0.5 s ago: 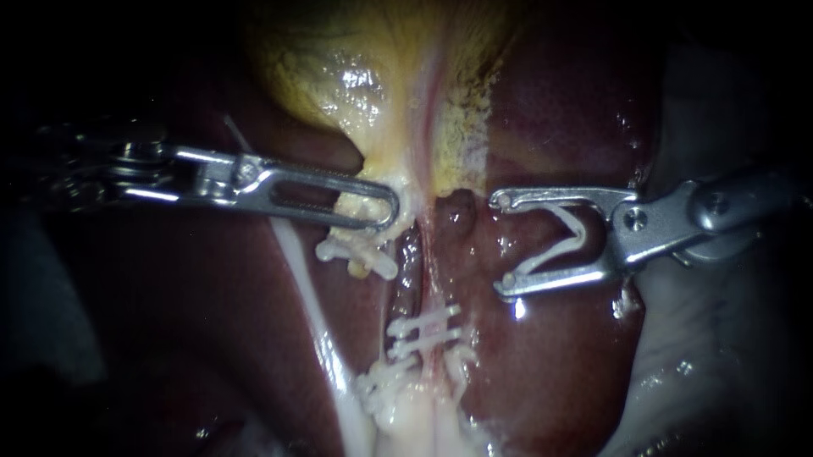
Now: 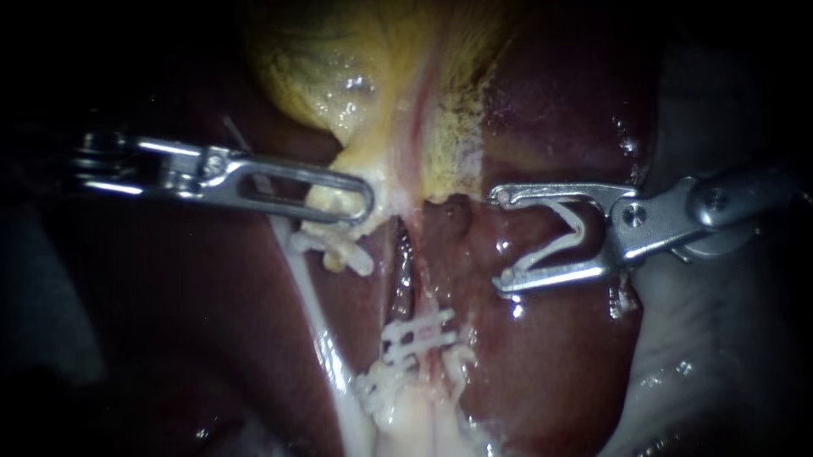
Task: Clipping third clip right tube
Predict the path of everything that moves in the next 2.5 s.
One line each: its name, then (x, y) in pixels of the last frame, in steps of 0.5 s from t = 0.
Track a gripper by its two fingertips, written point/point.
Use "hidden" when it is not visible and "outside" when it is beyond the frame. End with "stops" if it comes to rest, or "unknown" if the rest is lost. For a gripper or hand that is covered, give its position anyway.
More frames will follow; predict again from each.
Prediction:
white surgical clip: (551, 234) (533, 237) (471, 242) (415, 253) (389, 254) (391, 244)
yellow gallbladder: (380, 91) (362, 84) stops
left gripper: (373, 201)/(367, 208) (331, 174)/(325, 182) stops
right gripper: (492, 196)/(495, 284) (473, 200)/(476, 289) (421, 213)/(417, 292) (372, 227)/(363, 297) (336, 229)/(341, 296) (334, 217)/(342, 284)

